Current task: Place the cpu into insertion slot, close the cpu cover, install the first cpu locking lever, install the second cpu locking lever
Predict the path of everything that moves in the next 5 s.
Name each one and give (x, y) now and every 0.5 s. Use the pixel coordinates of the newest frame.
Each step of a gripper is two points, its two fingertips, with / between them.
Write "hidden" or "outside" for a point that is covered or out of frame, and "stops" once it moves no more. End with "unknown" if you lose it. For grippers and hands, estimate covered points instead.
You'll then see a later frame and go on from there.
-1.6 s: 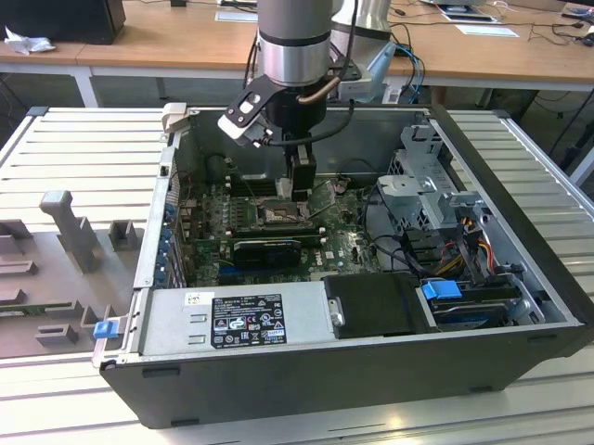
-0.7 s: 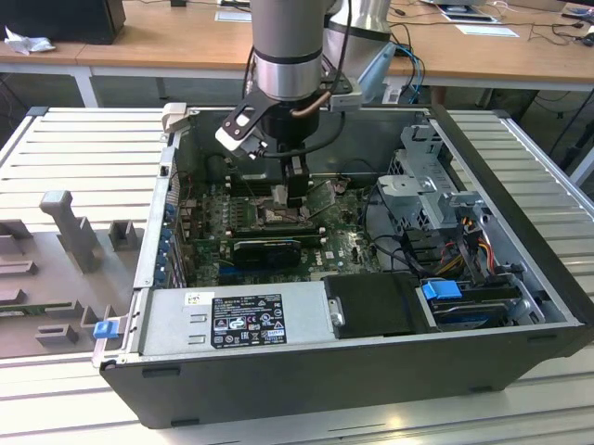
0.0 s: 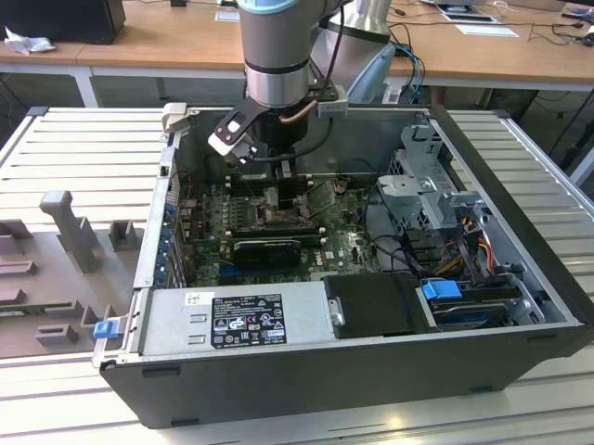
silver CPU chip: (278, 197) (278, 199) (278, 203) (279, 207) stops
gripper: (286, 219)/(282, 199) (285, 221)/(282, 202) (285, 227)/(281, 208) (285, 230)/(282, 210) (285, 231)/(283, 211) (285, 231)/(283, 212) (285, 232)/(283, 212) (285, 232)/(283, 212) (286, 233)/(282, 210) (286, 231)/(282, 209) (286, 227)/(283, 205)

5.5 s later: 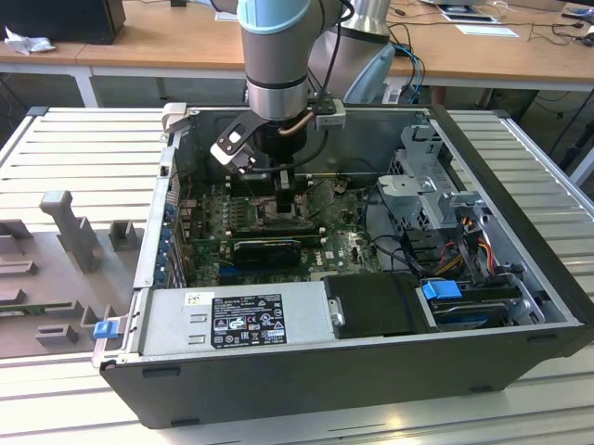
gripper: (285, 221)/(284, 211) (285, 215)/(285, 215) (285, 212)/(285, 211) (285, 210)/(285, 210) (289, 209)/(289, 208) (289, 207)/(289, 207) stops

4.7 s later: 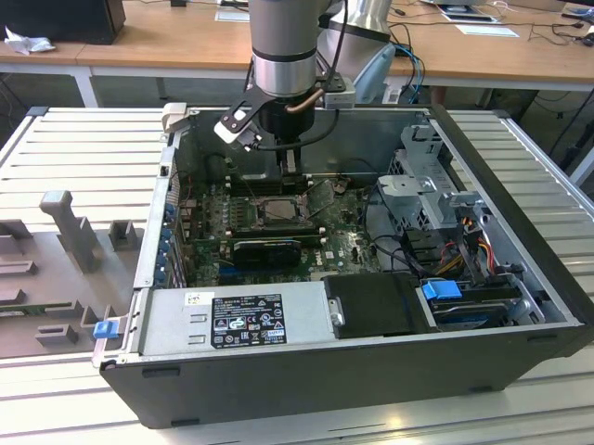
gripper: (289, 203)/(289, 203) (290, 203)/(290, 203) (293, 203)/(293, 203) (295, 203)/(295, 202) (300, 203)/(299, 202) (301, 202)/(301, 202) (301, 200)/(301, 200) (302, 196)/(302, 196) (306, 195)/(306, 195) (315, 195)/(315, 194) (317, 195)/(317, 195)

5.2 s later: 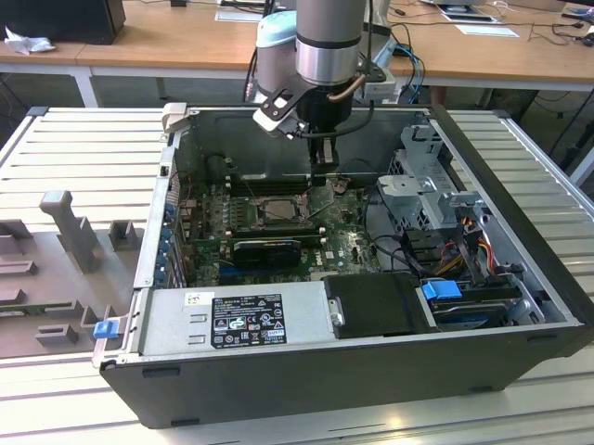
gripper: (320, 195)/(320, 194) (326, 194)/(326, 194) (332, 194)/(332, 194) (340, 194)/(340, 194) (347, 195)/(347, 195) (348, 199)/(348, 198) (348, 201)/(348, 201) (346, 202)/(346, 201) (342, 202)/(342, 202) stops

